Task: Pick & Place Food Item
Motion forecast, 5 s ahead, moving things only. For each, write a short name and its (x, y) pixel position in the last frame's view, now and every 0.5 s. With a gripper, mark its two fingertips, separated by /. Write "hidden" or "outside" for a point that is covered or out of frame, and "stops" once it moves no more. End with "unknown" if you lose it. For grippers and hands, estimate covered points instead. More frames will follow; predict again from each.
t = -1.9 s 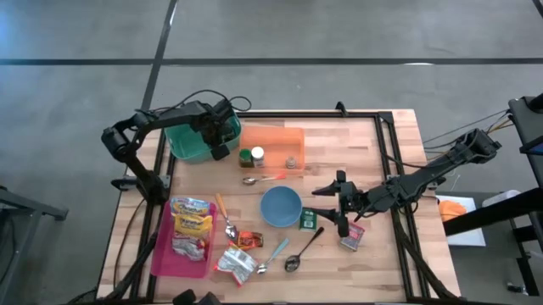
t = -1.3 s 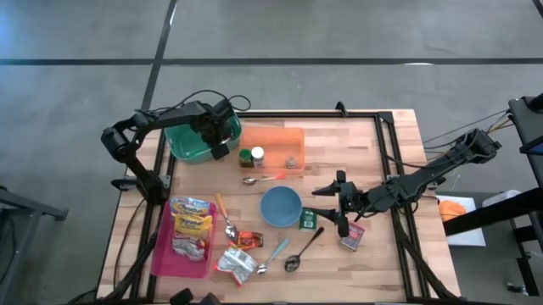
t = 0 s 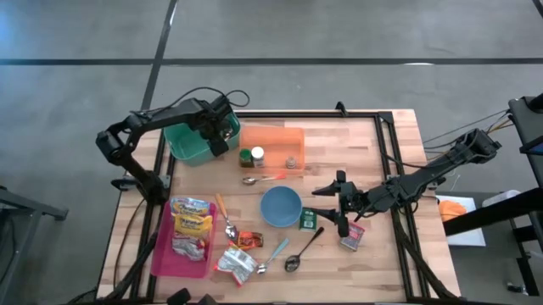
robot's left gripper: (213, 137)/(216, 143) (207, 132)/(211, 138) (219, 163)/(219, 171) (233, 221)/(235, 229) (239, 226)/(239, 235) (242, 229)/(241, 237) (237, 246)/(235, 255) (240, 236)/(239, 245) (238, 236)/(237, 246) (235, 232)/(234, 248) (236, 234)/(236, 242)

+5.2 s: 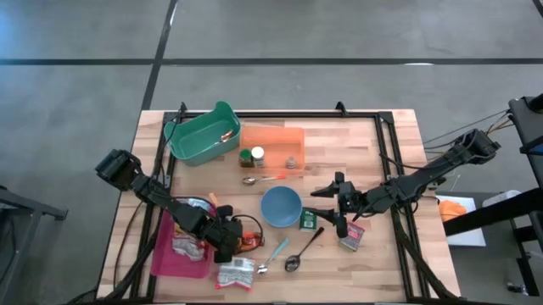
robot's left gripper: (237, 236)/(237, 239) (240, 238)/(240, 238) (243, 241)/(243, 241) (243, 236)/(243, 236) (244, 217)/(244, 217) (244, 215)/(244, 217) (244, 217)/(245, 227) (243, 231)/(242, 242) (247, 234)/(246, 246) (247, 236)/(246, 245) (247, 241)/(247, 241)

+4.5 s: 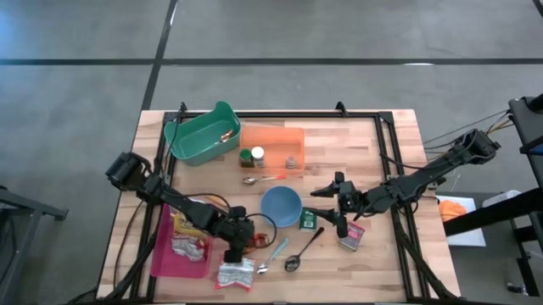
red-brown sauce packet: (252, 242) (252, 241) (251, 238) (251, 232) (251, 232) (250, 235) (250, 238) (254, 234) (258, 227) (256, 225) (254, 225)
robot's left gripper: (247, 236)/(246, 245) (247, 241)/(247, 241) (246, 235)/(246, 235) (246, 228)/(246, 228) (247, 230)/(247, 230) (247, 235)/(247, 235) (247, 235)/(247, 235) (245, 216)/(241, 226) (245, 221)/(241, 234) (251, 219)/(248, 232) (249, 228)/(249, 228)
robot's right gripper: (309, 210)/(310, 195) (309, 210)/(310, 195) (306, 218)/(305, 201) (279, 230)/(278, 214) (264, 233)/(261, 221) (260, 229)/(258, 222) (260, 228)/(259, 225) (262, 229)/(262, 226) (271, 220)/(271, 217) (268, 221)/(269, 218) (263, 223)/(264, 219)

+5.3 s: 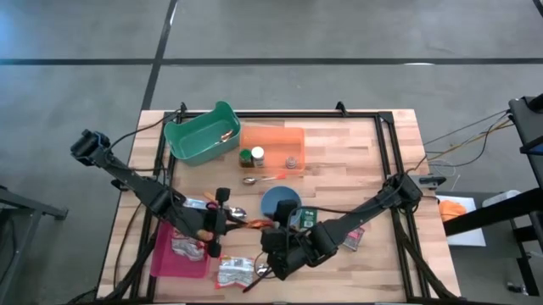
red-brown sauce packet: (255, 225) (256, 190) (264, 163) (272, 151) (270, 150) (269, 152) (269, 152) (269, 154) (269, 157) stops
robot's left gripper: (248, 225)/(248, 225) (249, 190)/(249, 190) (258, 161)/(258, 161) (273, 147)/(273, 147) (270, 148)/(270, 148) (268, 152)/(268, 152) (268, 152)/(268, 152) (268, 158)/(268, 158) (269, 158)/(269, 158) (269, 156)/(269, 161) (270, 152)/(271, 159)
robot's right gripper: (262, 228)/(265, 213) (277, 219)/(285, 198) (304, 197)/(317, 179) (307, 195)/(320, 177) stops

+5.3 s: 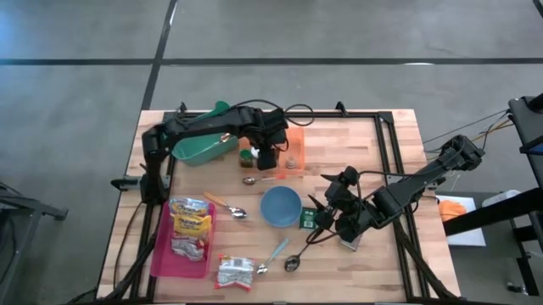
black spoon: (304, 250) (304, 250) (304, 250) (304, 250) (304, 250) (304, 250) (304, 250) (304, 250) (304, 251) (298, 246) (293, 241)
robot's left gripper: (270, 146)/(271, 154) (257, 139)/(261, 147) (252, 178)/(255, 186) (243, 183)/(245, 192) (235, 176)/(235, 186) (232, 171)/(232, 181) stops
robot's right gripper: (309, 195)/(321, 176) (309, 195)/(321, 176) (307, 201)/(320, 185) (317, 204)/(333, 198) (305, 229)/(316, 214) (296, 259)/(296, 238) (303, 261)/(300, 240) (307, 262)/(302, 242) (308, 262)/(305, 249) (305, 258)/(305, 257) (293, 246)/(293, 246)

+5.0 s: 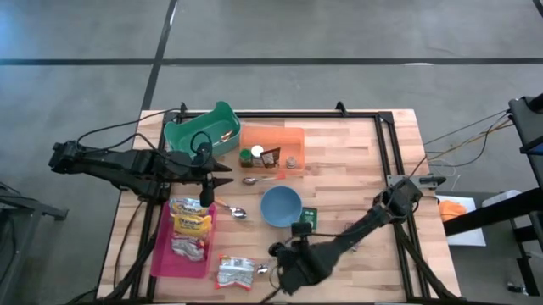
black spoon: (293, 241) (279, 216) (274, 201) (273, 193) (258, 189) (247, 191) (239, 195) (234, 198) (235, 197) (238, 191) (242, 184)
robot's left gripper: (233, 170)/(234, 179) (238, 168)/(239, 177) (253, 173)/(254, 183) (269, 181)/(270, 191) (266, 182)/(267, 192) (252, 181)/(252, 191) (251, 191)/(250, 201) (251, 192)/(250, 200) (250, 198)/(250, 199) (250, 198)/(250, 199) (248, 187)/(248, 188)
robot's right gripper: (293, 246)/(293, 246) (279, 212)/(279, 211) (278, 196)/(278, 195) (278, 189)/(279, 189) (261, 180)/(261, 180) (240, 184)/(241, 184) (238, 187)/(238, 186) (234, 194)/(234, 194) (235, 195)/(235, 195) (234, 199)/(236, 194) (252, 198)/(259, 181)

